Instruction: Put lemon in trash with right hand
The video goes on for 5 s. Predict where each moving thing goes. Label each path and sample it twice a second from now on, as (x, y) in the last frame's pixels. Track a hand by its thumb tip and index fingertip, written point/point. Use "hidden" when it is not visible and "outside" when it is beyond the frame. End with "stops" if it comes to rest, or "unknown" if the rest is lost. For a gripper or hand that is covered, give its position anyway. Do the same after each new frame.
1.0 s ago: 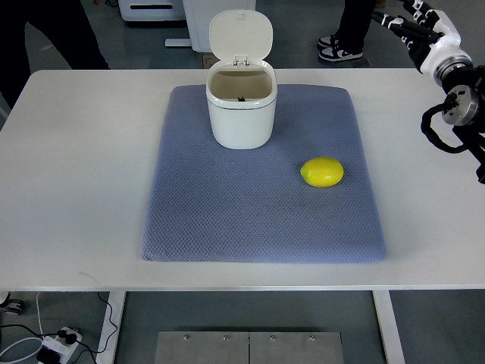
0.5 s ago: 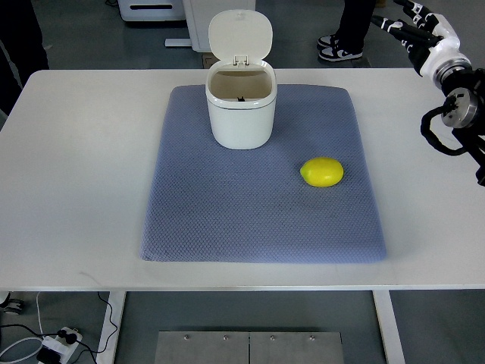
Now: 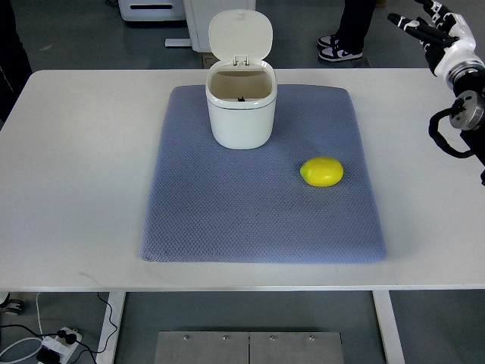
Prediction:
yellow lemon: (322, 172) (322, 172) (322, 172) (322, 172) (322, 172) (322, 172) (322, 172) (321, 172) (316, 172) (320, 141) (329, 99)
black and white robot hand: (390, 17)/(414, 0) (346, 29)/(368, 0) (311, 91)/(317, 43) (328, 149)/(325, 105) (325, 180)/(319, 137) (318, 189)/(311, 146) (316, 191)/(309, 154) (313, 190)/(305, 158) (305, 184)/(299, 158) (308, 154)/(303, 127) (316, 112)/(312, 83)

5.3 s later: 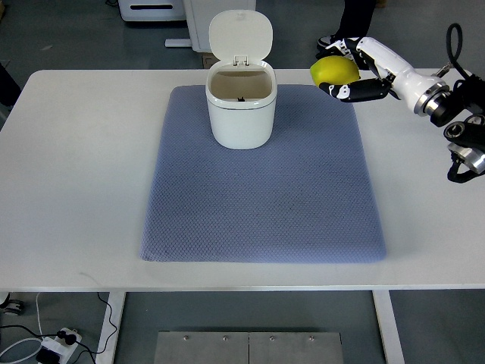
yellow lemon: (335, 73) (284, 64) (233, 55) (237, 58) (240, 59) hidden hidden hidden hidden hidden hidden
black and white robot hand: (321, 86)/(318, 56) (270, 77)/(266, 49) (220, 69)/(214, 41) (224, 71)/(218, 43) (226, 76)/(220, 45) (225, 85)/(217, 46) (224, 94)/(215, 46) (264, 88)/(255, 37) (365, 77)/(374, 32) (377, 80)/(391, 53) (388, 83)/(407, 74)

